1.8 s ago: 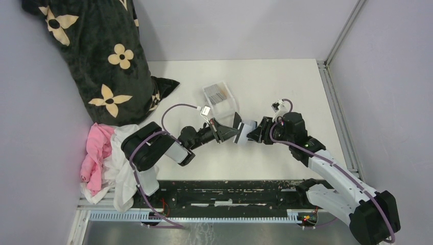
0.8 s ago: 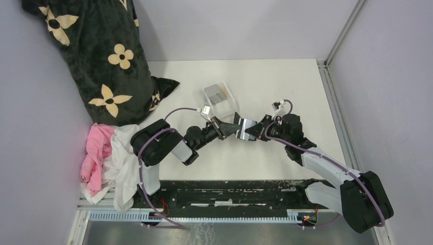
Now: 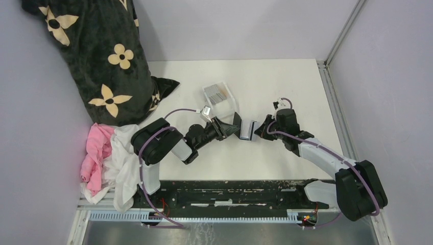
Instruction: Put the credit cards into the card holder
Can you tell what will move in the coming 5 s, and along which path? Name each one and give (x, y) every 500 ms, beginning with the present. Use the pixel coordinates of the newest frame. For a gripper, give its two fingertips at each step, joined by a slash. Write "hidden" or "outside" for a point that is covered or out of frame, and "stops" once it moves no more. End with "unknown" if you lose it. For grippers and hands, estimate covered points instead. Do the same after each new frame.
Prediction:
black card holder: (244, 128) (243, 128) (242, 128) (241, 129) (242, 130) (244, 132) (242, 137) stops
silver card with black stripe: (254, 131) (256, 128) (253, 127) (250, 126) (248, 127) (246, 129) (244, 131) (244, 132) stops
robot's left gripper: (237, 128)/(239, 127) (235, 130)/(237, 129) (234, 132)/(236, 132) (232, 136)/(234, 136) (239, 139)/(240, 139) (244, 144)/(245, 144) (232, 151)/(236, 151) (221, 150)/(227, 150) (234, 136)/(238, 136) (228, 146)/(230, 146) (228, 146)/(230, 146)
robot's right gripper: (256, 131)/(256, 131) (258, 128)/(258, 128) (258, 127)/(258, 127) (254, 126)/(254, 126) (251, 125)/(251, 125) (247, 128)/(247, 128) (246, 132)/(246, 132) (245, 131)/(245, 131) (245, 131)/(245, 131) (246, 131)/(246, 131) (244, 136)/(244, 136)

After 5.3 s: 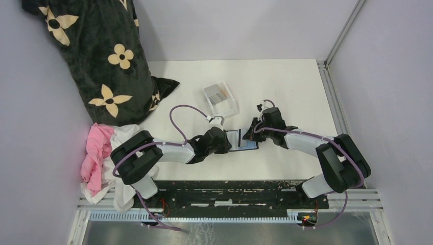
robot's left gripper: (228, 145)/(230, 146) (224, 144)/(230, 144) (224, 138)/(230, 138) (226, 135)/(232, 135) (229, 135)/(233, 135) (230, 135)/(232, 134) (232, 136)/(233, 136) (233, 135)/(233, 135) (233, 135)/(233, 135) (234, 135)/(234, 135) (237, 132)/(237, 132)

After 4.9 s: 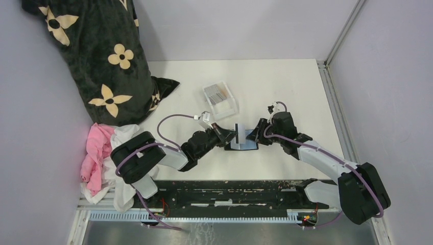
robot's left gripper: (237, 132)/(237, 132) (236, 134)/(236, 134) (235, 136)/(235, 136) (235, 137)/(235, 137) (234, 137)/(234, 137) (234, 138)/(234, 138) (235, 139)/(235, 139) (236, 140)/(236, 140) (241, 138)/(242, 137) (241, 138)/(244, 136) (238, 141)/(242, 140)
robot's right gripper: (247, 137)/(251, 138) (254, 138)/(254, 138) (256, 141)/(256, 141) (256, 140)/(256, 140) (256, 140)/(256, 140) (255, 140)/(255, 140) (255, 140)/(255, 140) (255, 139)/(255, 139) (255, 139)/(255, 139) (252, 138)/(256, 138) (260, 139)/(264, 140)

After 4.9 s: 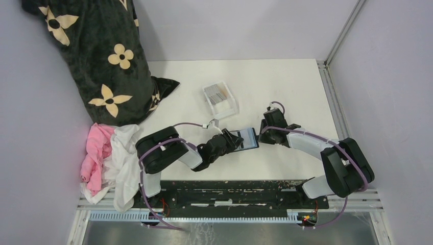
robot's left gripper: (239, 141)/(242, 139) (235, 142)/(239, 141) (234, 141)/(234, 141) (236, 140)/(236, 140) (238, 140)/(238, 140) (240, 138)/(240, 138) (230, 137)/(233, 137) (216, 123)/(226, 121) (192, 110)/(202, 105) (195, 110)/(203, 105) (199, 109)/(206, 103)
robot's right gripper: (259, 139)/(263, 140) (261, 140)/(264, 140) (261, 140)/(263, 140) (261, 139)/(262, 140) (259, 139)/(260, 139) (258, 139)/(260, 139) (259, 140)/(263, 140) (251, 125)/(258, 124) (228, 98)/(235, 96) (215, 89)/(222, 87) (215, 85)/(222, 83)

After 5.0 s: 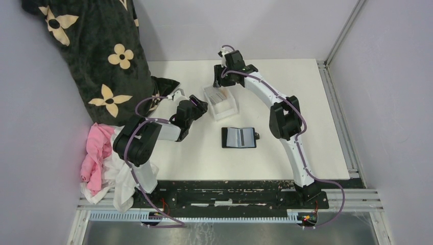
gold card with black stripe: (221, 92) (222, 92) (221, 91) (223, 92) (224, 93) (226, 94) (236, 119) (241, 140) (242, 148) (243, 149) (242, 144)
robot's left gripper: (199, 108)/(206, 103) (202, 106)/(208, 102) (204, 106)/(210, 102) (204, 106)/(210, 102) (204, 106)/(210, 102) (200, 104)/(206, 99) (213, 110)/(218, 109) (234, 131)/(235, 134) (238, 142)/(239, 144) (241, 146)/(241, 147) (242, 148)/(242, 148)
robot's right gripper: (215, 85)/(222, 84) (213, 88)/(219, 87) (214, 87)/(217, 87) (215, 86)/(217, 86) (219, 85)/(219, 85) (227, 87)/(227, 87) (242, 108)/(242, 108) (246, 136)/(246, 136) (246, 142)/(246, 142) (248, 140)/(248, 140) (247, 138)/(247, 138)

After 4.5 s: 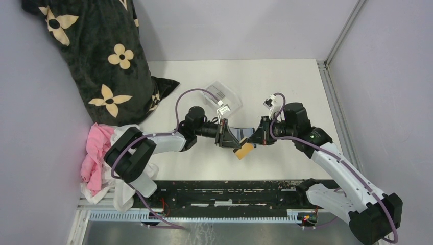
gold card with black stripe: (244, 149) (242, 144) (241, 139) (236, 135) (232, 133) (232, 133) (237, 133) (239, 133) (244, 134) (255, 135) (256, 134)
robot's left gripper: (241, 147)/(241, 147) (242, 148)/(242, 148) (239, 141)/(239, 141) (234, 134)/(234, 134) (230, 134)/(230, 134) (230, 134)/(230, 134) (235, 134)/(235, 134) (234, 133)/(234, 133) (231, 134)/(232, 133) (231, 138)/(232, 138) (230, 138)/(231, 138)
robot's right gripper: (248, 140)/(248, 140) (247, 138)/(247, 138) (249, 131)/(254, 131) (252, 133)/(252, 133) (253, 136)/(253, 136) (247, 132)/(251, 133) (239, 131)/(243, 132) (239, 131)/(239, 131) (247, 132)/(247, 132) (256, 133)/(256, 133) (259, 132)/(259, 132)

